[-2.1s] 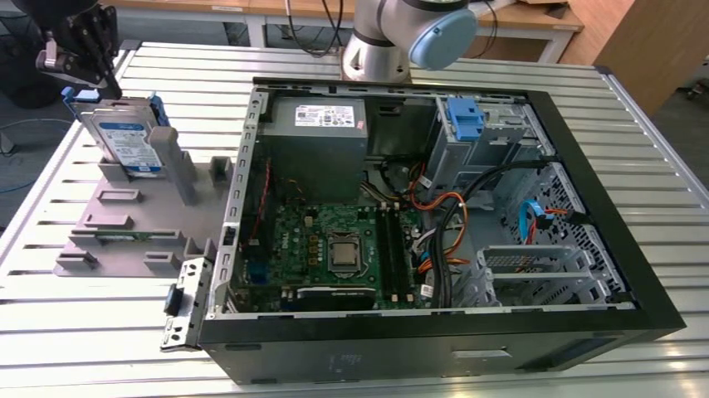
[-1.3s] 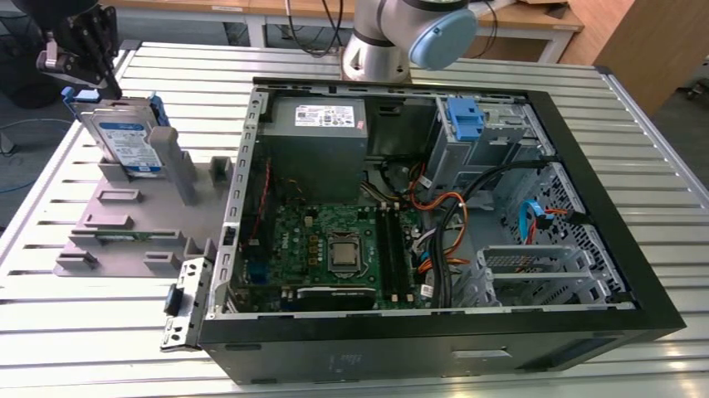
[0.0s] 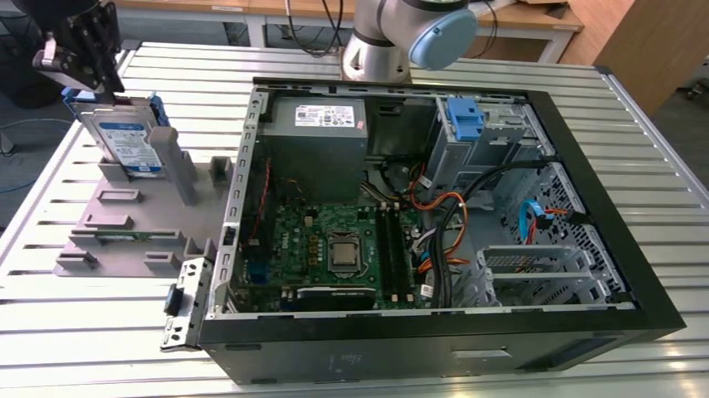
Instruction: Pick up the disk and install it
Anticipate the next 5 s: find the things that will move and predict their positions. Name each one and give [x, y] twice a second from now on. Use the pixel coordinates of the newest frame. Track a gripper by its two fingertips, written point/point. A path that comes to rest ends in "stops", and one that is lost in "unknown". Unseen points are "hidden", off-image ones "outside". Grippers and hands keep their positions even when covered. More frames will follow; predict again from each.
black robot gripper: [106, 104]/[116, 91] [103, 108]/[118, 85] [101, 111]/[120, 82] [101, 113]/[122, 81] [103, 117]/[123, 84] [105, 122]/[124, 89] [107, 125]/[125, 92] [108, 127]/[126, 95] [110, 129]/[126, 97] stops

